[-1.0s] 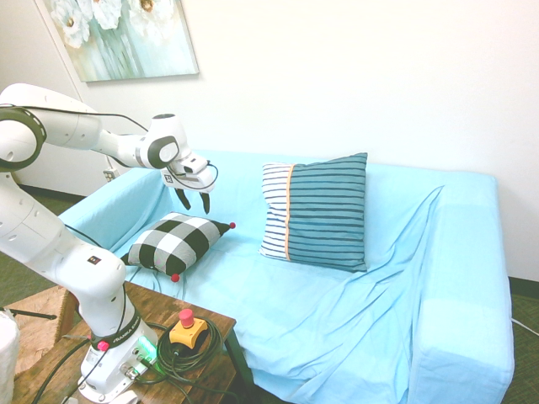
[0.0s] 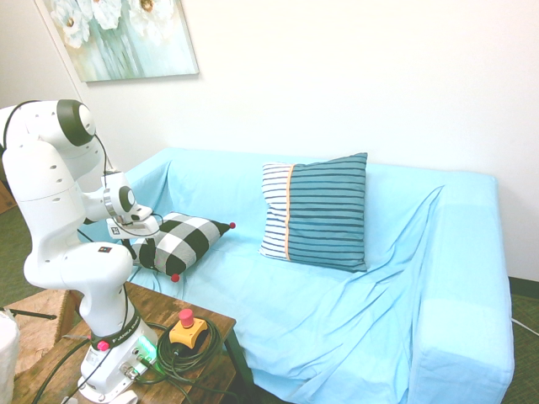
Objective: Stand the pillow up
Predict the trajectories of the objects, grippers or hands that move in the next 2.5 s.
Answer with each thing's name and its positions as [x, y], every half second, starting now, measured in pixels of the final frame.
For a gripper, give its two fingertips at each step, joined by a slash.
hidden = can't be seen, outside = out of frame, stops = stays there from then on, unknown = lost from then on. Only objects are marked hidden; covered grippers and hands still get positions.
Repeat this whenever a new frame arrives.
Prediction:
black and white checkered pillow: [175, 242] [175, 242] [179, 235] [190, 217] [209, 202] [211, 201]
gripper: [155, 255]/[138, 255] [154, 277]/[138, 276] [158, 266]/[144, 264] [175, 218]/[162, 216] [199, 181]/[185, 180] [217, 184]/[203, 183]

